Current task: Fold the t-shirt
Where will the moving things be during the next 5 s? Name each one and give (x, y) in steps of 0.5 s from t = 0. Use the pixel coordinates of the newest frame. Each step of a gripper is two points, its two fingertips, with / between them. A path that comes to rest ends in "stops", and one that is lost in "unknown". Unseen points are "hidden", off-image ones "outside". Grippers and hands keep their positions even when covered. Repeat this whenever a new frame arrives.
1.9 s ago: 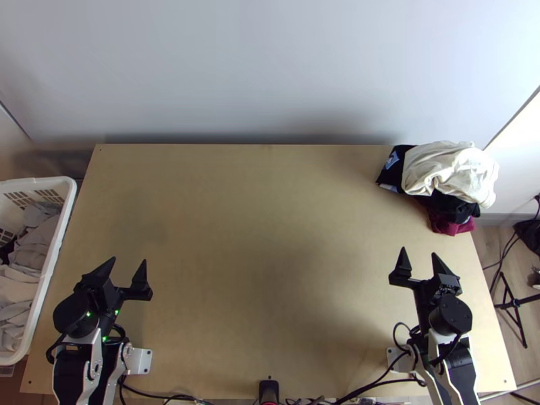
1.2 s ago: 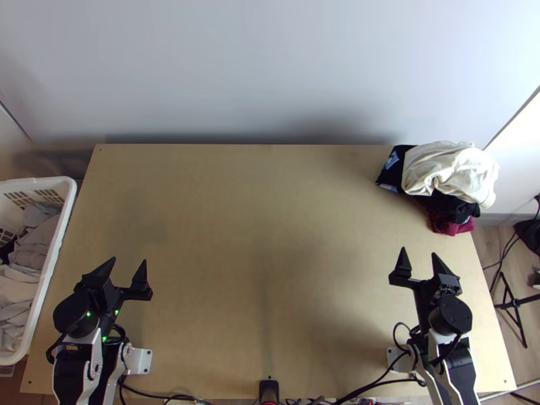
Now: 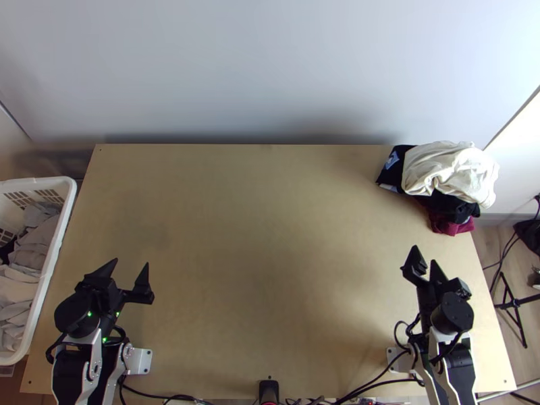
white t-shirt: (15, 289) (15, 289) (15, 289) (15, 289) (15, 289) (15, 289) (15, 289) (15, 289) (15, 287) (15, 284) (31, 257)
robot's left gripper: (118, 259)/(150, 265) (103, 248)/(138, 251) (59, 220)/(94, 207) outside/(12, 202) outside outside outside/(8, 267) outside/(17, 263) (6, 283)/(17, 274) outside outside
robot's right gripper: (413, 245)/(433, 260) (414, 241)/(448, 249) (396, 244)/(431, 244) (398, 242)/(438, 238) (393, 231)/(434, 223) (386, 219)/(425, 211) (391, 214)/(430, 211) (388, 210)/(424, 211) (390, 196)/(427, 199) (395, 191)/(431, 195) (390, 194)/(427, 197)

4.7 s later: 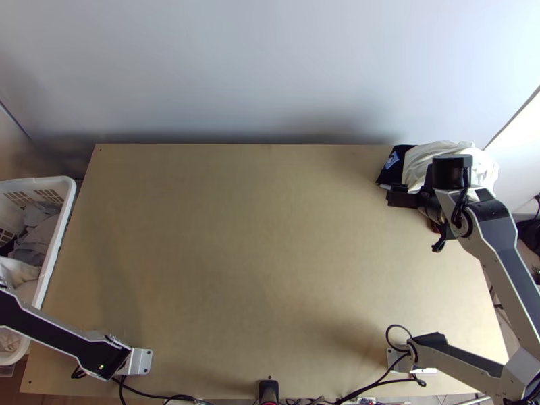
white t-shirt: (15, 283) (42, 240) (69, 198) (106, 172) (181, 207) (221, 233) (230, 247) (230, 247) (230, 247) (230, 247) (234, 248)
robot's left gripper: outside outside outside (145, 69)/(145, 69) (298, 144)/(298, 144) (336, 196)/(361, 224) (219, 156)/(253, 176) (139, 206)/(171, 214) (128, 233)/(157, 235) (147, 235)/(152, 236) (164, 220)/(164, 220)
robot's right gripper: (395, 190)/(432, 194) (389, 194)/(427, 195) (399, 195)/(440, 194) (414, 193)/(456, 193) (432, 194)/(475, 198) (429, 201)/(472, 204) (408, 199)/(449, 197) (391, 198)/(431, 192) (386, 203)/(425, 196) (384, 206)/(422, 197) (382, 202)/(420, 194)

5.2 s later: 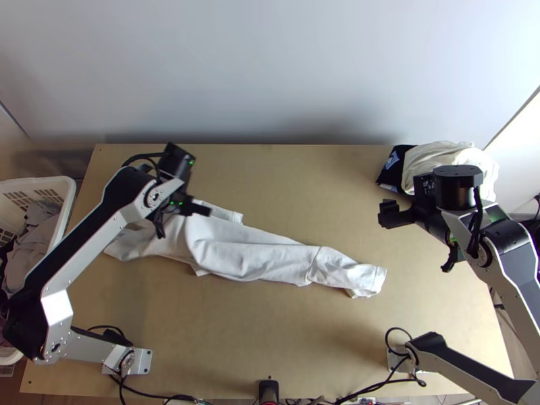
white t-shirt: (236, 248) (261, 248) (279, 248) stops
robot's left gripper: (184, 206)/(184, 206) (262, 195)/(262, 195) (330, 224)/(330, 224) (299, 278)/(299, 278) (292, 302)/(297, 322) (269, 240)/(287, 271) (234, 201)/(258, 222) (226, 201)/(249, 221) (223, 202)/(247, 221) (223, 202)/(246, 221) (219, 203)/(241, 220)
robot's right gripper: (380, 201)/(419, 192) (383, 197)/(422, 188) (396, 197)/(436, 191) (397, 202)/(437, 197) (393, 211)/(431, 204) (357, 244)/(388, 230) (324, 259)/(349, 245) (310, 249)/(327, 241) (312, 243)/(319, 239) (315, 243)/(316, 243) (324, 233)/(325, 233)

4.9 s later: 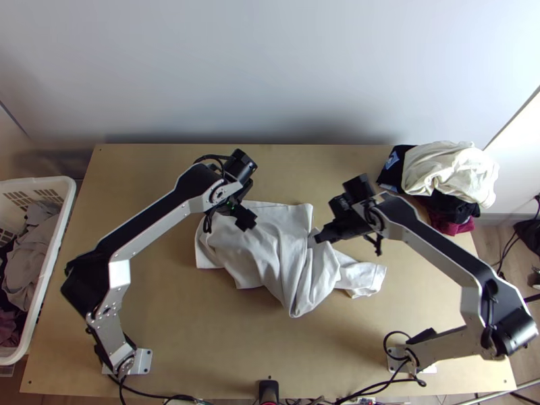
white t-shirt: (279, 253) (282, 250) (285, 249) (286, 251) (287, 251) (287, 251) (286, 247) (285, 230) (283, 213) (268, 170) (245, 149)
robot's left gripper: (220, 202)/(243, 221) (225, 207)/(247, 225) (239, 195)/(260, 213) (277, 198)/(295, 218) (292, 203)/(309, 224) (299, 224)/(302, 229) (299, 214)/(299, 214) (282, 166)/(282, 166) (217, 104)/(217, 104) (112, 53)/(112, 53) (12, 30)/(12, 30)
robot's right gripper: (320, 235)/(321, 235) (344, 217)/(344, 217) (373, 215)/(373, 215) (389, 241)/(389, 241) (390, 246)/(390, 246) (391, 246)/(391, 246) (391, 243)/(391, 243) (391, 223)/(391, 223) (401, 174)/(401, 174) (433, 103)/(433, 103) (509, 46)/(509, 45)

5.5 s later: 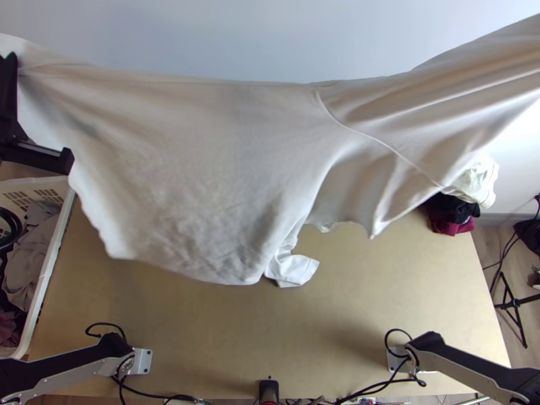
white t-shirt: (257, 152) (276, 159) (280, 157) (276, 162) (273, 178) (270, 194) (265, 191) (254, 193) (252, 199) (253, 207) (252, 212)
robot's left gripper: (19, 45)/(19, 45) (46, 64)/(46, 64) outside outside outside (72, 100)/(72, 100) (133, 96)/(133, 96) (138, 105)/(138, 105) (161, 107)/(161, 107) (179, 120)/(182, 121) (167, 130)/(193, 137)
robot's right gripper: outside outside outside outside outside outside (415, 63)/(415, 63) (364, 65)/(364, 65) (339, 86)/(340, 86) (318, 112)/(330, 110) (312, 128)/(341, 122)

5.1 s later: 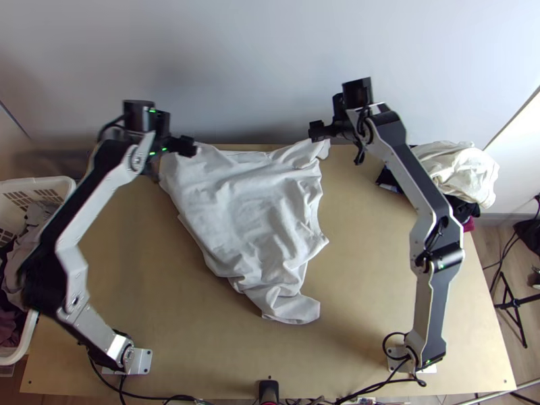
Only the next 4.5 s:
white t-shirt: (251, 213) (251, 213) (251, 213) (251, 213) (251, 213) (251, 213) (251, 213) (251, 213) (245, 215) (239, 217)
robot's left gripper: (161, 136)/(189, 143) (148, 196)/(170, 200) (156, 218)/(174, 222) (169, 215)/(186, 219) (169, 215)/(186, 220) (169, 219)/(185, 225) (181, 219)/(183, 220) (176, 220)/(176, 220) (151, 221)/(151, 221) (130, 227)/(130, 227)
robot's right gripper: (313, 127)/(343, 121) (317, 133)/(349, 125) (322, 149)/(355, 139) (330, 167)/(363, 156) (334, 172)/(367, 160) (337, 174)/(369, 162) (339, 171)/(372, 160) (335, 178)/(367, 166) (319, 234)/(345, 217) (326, 305)/(346, 282)

